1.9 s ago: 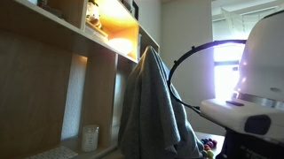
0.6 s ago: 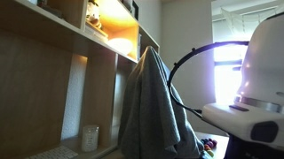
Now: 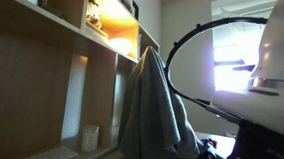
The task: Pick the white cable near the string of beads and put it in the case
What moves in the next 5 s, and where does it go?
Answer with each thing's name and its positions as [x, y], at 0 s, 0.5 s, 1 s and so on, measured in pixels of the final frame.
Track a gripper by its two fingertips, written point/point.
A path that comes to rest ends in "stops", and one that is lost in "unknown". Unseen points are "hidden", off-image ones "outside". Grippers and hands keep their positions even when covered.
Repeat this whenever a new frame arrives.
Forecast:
gripper: outside outside outside outside [247, 152]/outside [254, 111]/outside [239, 103]/outside [233, 104]/[278, 136] [236, 112]/[277, 145] [234, 111]/[275, 144] [234, 111]/[275, 144]

